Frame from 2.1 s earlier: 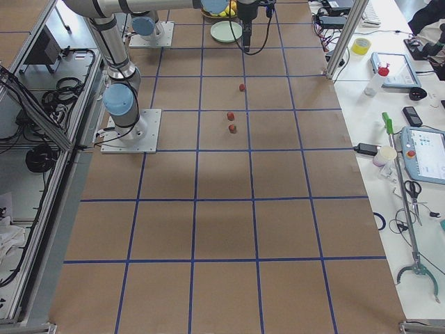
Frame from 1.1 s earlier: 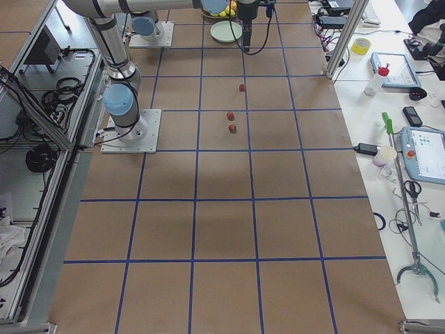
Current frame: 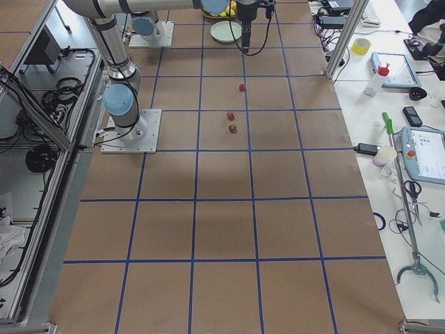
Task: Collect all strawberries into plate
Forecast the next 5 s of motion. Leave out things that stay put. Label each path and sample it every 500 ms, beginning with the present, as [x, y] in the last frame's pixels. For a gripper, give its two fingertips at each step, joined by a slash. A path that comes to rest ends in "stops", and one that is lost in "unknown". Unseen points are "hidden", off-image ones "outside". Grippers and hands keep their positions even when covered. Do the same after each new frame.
red strawberry: [242, 88] [242, 88] [242, 88] [242, 88] [242, 88] [242, 88] [236, 77] [229, 63] [226, 61] [225, 63] hidden
robot's right gripper: [246, 39]/[246, 52] [253, 41]/[252, 55] [263, 50]/[262, 63] [253, 66]/[252, 78] [242, 82]/[241, 93] [240, 85]/[239, 92] [241, 82]/[240, 86] [230, 60]/[229, 64] [223, 59]/[222, 64] [232, 53]/[230, 65] [239, 69]/[239, 81]

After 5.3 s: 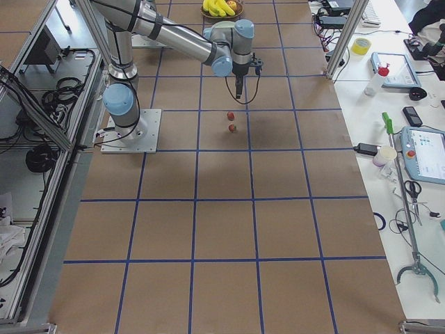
red strawberry: [230, 116] [230, 116] [230, 116] [230, 116] [230, 116] [230, 116] [235, 100] [239, 85] [238, 73] [237, 66] [236, 68]
robot's right gripper: [237, 87]/[237, 98] [229, 107]/[228, 119] [227, 111]/[226, 120] [230, 109]/[229, 117] [231, 111]/[231, 119] [231, 113]/[231, 118] [234, 108]/[234, 113] [240, 83]/[239, 88] [239, 65]/[238, 69] [237, 61]/[235, 68] [242, 58]/[238, 70]

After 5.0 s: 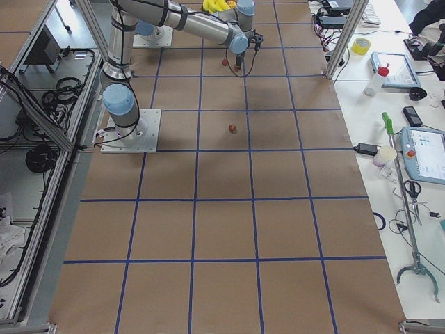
red strawberry: [232, 129] [232, 129] [233, 127] [236, 124] [238, 120] [240, 107] [239, 73] [232, 67] stops
robot's right gripper: [241, 58]/[238, 69] [247, 81]/[245, 92] [239, 115]/[238, 127] [230, 125]/[229, 134] [231, 127]/[231, 131] [241, 107]/[240, 111] [238, 71]/[237, 75] [230, 61]/[228, 65] [224, 63]/[223, 67] [231, 51]/[229, 63] [241, 47]/[239, 60]

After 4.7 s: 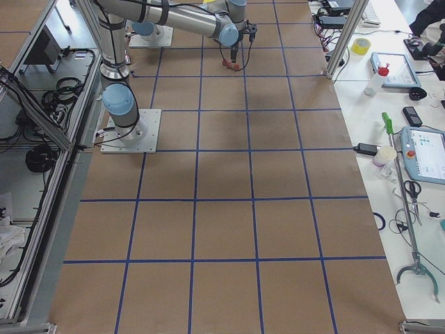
red strawberry: [229, 65] [229, 65] [229, 65] [229, 65] [229, 65] [229, 65] [229, 65] [229, 65] [229, 65] [229, 65] [235, 59]
robot's left gripper: outside outside [225, 0]/[228, 10] [228, 17]/[230, 27] [228, 32]/[229, 41] [236, 42]/[234, 51] [236, 53]/[233, 61] [232, 58]/[229, 66] [229, 61]/[227, 67] [229, 62]/[226, 68] [229, 64]/[227, 68]
robot's right gripper: [235, 50]/[233, 63] [245, 41]/[243, 54] [251, 34]/[248, 47] [247, 38]/[245, 51] [246, 42]/[245, 56] [244, 38]/[243, 53] stops

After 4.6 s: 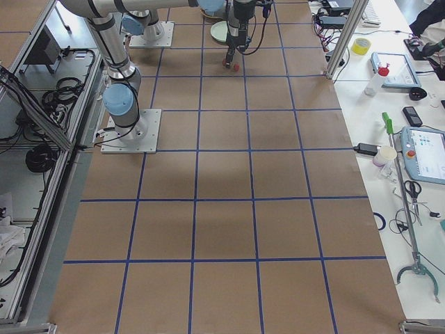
red strawberry: [229, 65] [237, 58] [244, 50] hidden hidden hidden hidden [226, 26] [224, 28] stops
robot's left gripper: [229, 62]/[226, 68] [229, 65]/[228, 68] [240, 57]/[239, 60] [252, 33]/[252, 36] [242, 16]/[242, 19] [228, 24]/[229, 27] [225, 26]/[225, 29] [223, 25]/[224, 29] [224, 24]/[225, 29] [231, 15]/[233, 25] [240, 17]/[241, 28]

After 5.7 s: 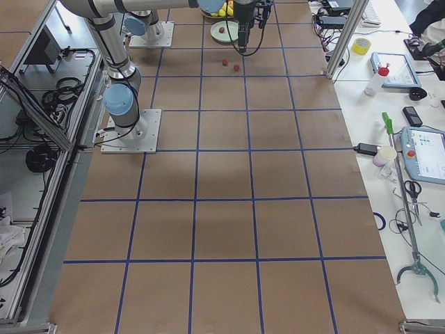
robot's left gripper: [245, 43]/[243, 51] [244, 56]/[241, 64] [241, 63]/[238, 70] [238, 68]/[238, 68] [240, 66]/[240, 67] [240, 63]/[238, 69] [236, 63]/[234, 71] [234, 66]/[233, 71] [237, 66]/[237, 69] [249, 46]/[248, 49] [249, 23]/[249, 26]

